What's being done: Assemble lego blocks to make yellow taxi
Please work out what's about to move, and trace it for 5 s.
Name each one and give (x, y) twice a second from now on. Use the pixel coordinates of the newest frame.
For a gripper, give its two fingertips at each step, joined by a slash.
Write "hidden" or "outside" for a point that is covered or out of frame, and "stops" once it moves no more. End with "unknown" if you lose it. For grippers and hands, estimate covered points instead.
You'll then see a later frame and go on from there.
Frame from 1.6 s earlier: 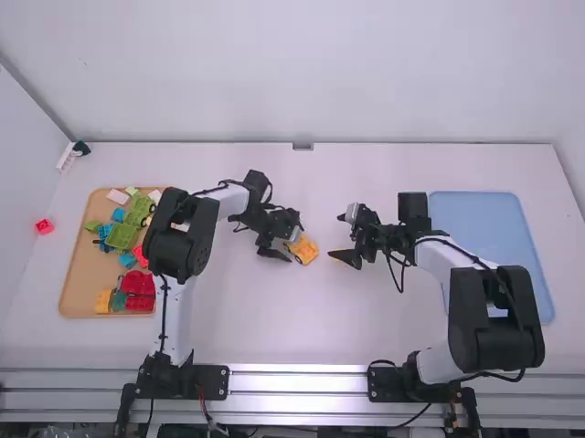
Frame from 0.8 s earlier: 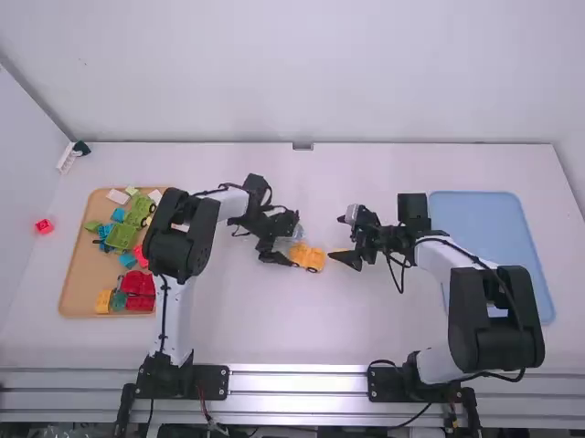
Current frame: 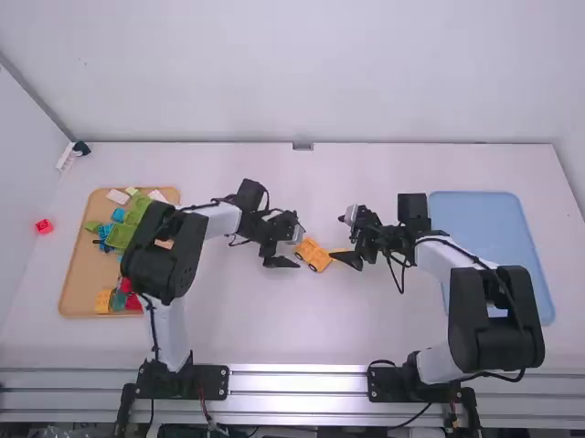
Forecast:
yellow toy car base: (313, 255) (309, 253) (306, 251) (303, 249) (299, 254) (295, 258) stops
pale yellow lego brick: (342, 255) (342, 255) (342, 255) (342, 255) (342, 255) (342, 255) (342, 255) (341, 252) (339, 252) (321, 245) (306, 246)
robot's left gripper: (305, 233)/(299, 266) (322, 243)/(307, 273) (318, 247)/(309, 266) (301, 238)/(300, 257) (292, 241)/(296, 273) (292, 240)/(296, 272) (289, 239)/(290, 272) (289, 239)/(290, 272) (294, 242)/(294, 276) stops
robot's right gripper: (330, 253)/(339, 219) (330, 253)/(338, 219) (329, 254)/(338, 220) (330, 253)/(338, 219) (332, 255)/(342, 221) (342, 255)/(349, 220) (343, 260)/(342, 231) (343, 259)/(342, 240) (340, 257)/(340, 248) (325, 243)/(323, 232) (304, 256)/(303, 245)

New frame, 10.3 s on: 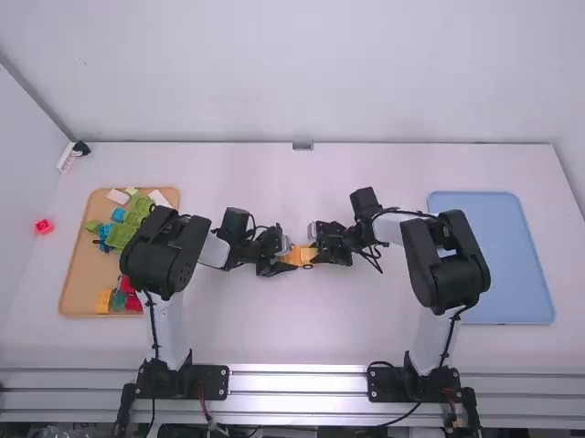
robot's left gripper: (294, 247)/(296, 267) (294, 247)/(296, 266) (294, 247)/(296, 266) (294, 247)/(296, 266) (294, 247)/(296, 266) (294, 247)/(296, 266) (296, 248)/(298, 267) (292, 242)/(296, 274) (209, 187)/(239, 214) (106, 235)/(149, 213) (51, 275)/(85, 237)
robot's right gripper: (311, 259)/(310, 249) (310, 256)/(309, 246) (309, 261)/(309, 242) (317, 249)/(317, 246) (313, 247)/(313, 246) (305, 249)/(305, 249) (312, 257)/(312, 257) (317, 242)/(316, 208) (296, 222)/(301, 189) (250, 207)/(252, 168) (238, 226)/(236, 187)

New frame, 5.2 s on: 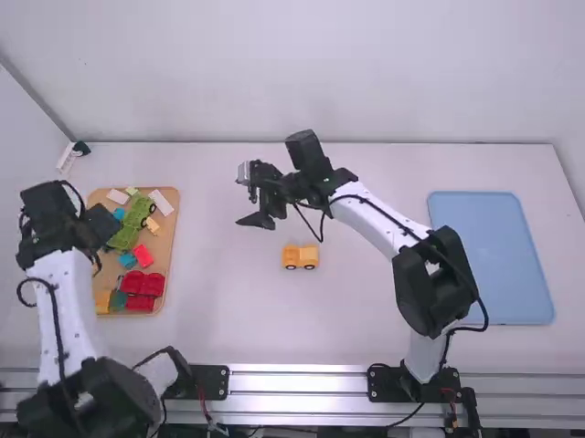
pale yellow lego brick: (152, 224) (152, 224) (152, 224) (152, 225) (153, 227) (154, 228) (154, 229) (154, 227) (195, 218) (245, 207) (282, 200)
robot's left gripper: (67, 255)/(103, 224) (82, 225)/(114, 197) (122, 220)/(153, 198) (135, 230)/(160, 213) (146, 231)/(165, 217) (149, 236)/(163, 224) (152, 235)/(162, 226) (156, 232)/(161, 228) (150, 192)/(156, 189) (242, 205)/(248, 209) (285, 204)/(291, 210)
robot's right gripper: (239, 221)/(238, 182) (240, 207)/(250, 170) (251, 197)/(263, 162) (253, 200)/(265, 165) (254, 198)/(266, 163) (254, 197)/(267, 162) (254, 197)/(267, 162) (254, 197)/(267, 162) (270, 186)/(288, 156) (297, 195)/(303, 169) (305, 196)/(315, 168)

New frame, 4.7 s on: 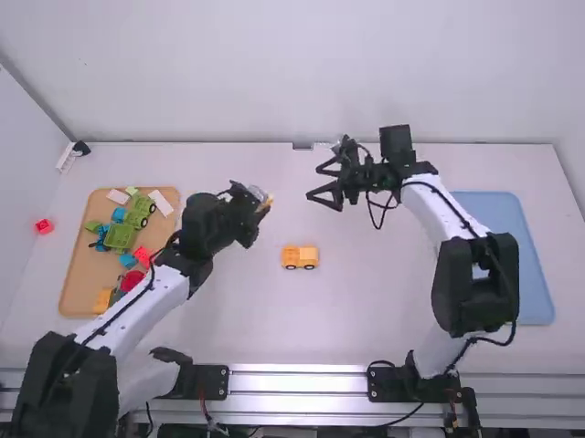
pale yellow lego brick: (265, 203) (292, 198) (296, 201) (300, 199) (309, 194) (297, 211) (300, 210) (294, 215) (287, 220) hidden hidden
robot's left gripper: (261, 202)/(267, 207) (288, 199)/(294, 205) (295, 199)/(300, 204) (290, 194)/(297, 199) (286, 197)/(309, 222) (303, 205)/(308, 234) (298, 207)/(301, 225) (299, 207)/(300, 218) (293, 217)/(297, 225) (248, 238)/(258, 240) (246, 246)/(257, 244)
robot's right gripper: (307, 195)/(316, 170) (304, 199)/(317, 176) (286, 201)/(296, 184) (287, 192)/(291, 187) (305, 188)/(307, 182) (293, 211)/(293, 202) (296, 209)/(296, 201) (296, 210)/(296, 201) (297, 204)/(304, 171) (327, 175)/(359, 158) (329, 192)/(364, 175)

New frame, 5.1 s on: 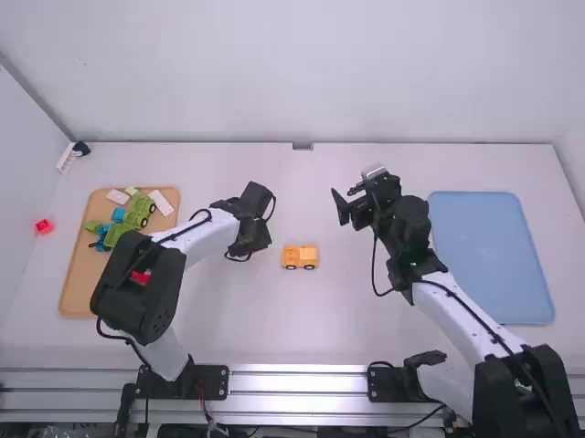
robot's left gripper: (249, 246)/(258, 243) (256, 250)/(260, 240) (259, 261)/(260, 251) (254, 280)/(257, 247) (223, 219)/(254, 197) (235, 183)/(264, 205) (249, 210)/(253, 242) (250, 216)/(254, 250) (254, 239)/(259, 272) (258, 252)/(260, 266) (258, 250)/(259, 259)
robot's right gripper: (334, 189)/(371, 171) (335, 200)/(368, 182) (332, 202)/(363, 182) (332, 201)/(363, 182) (331, 202)/(362, 183) (326, 207)/(354, 184) (322, 246)/(329, 208) (317, 239)/(324, 202) (314, 237)/(318, 203) (311, 237)/(314, 203) (315, 236)/(320, 202)

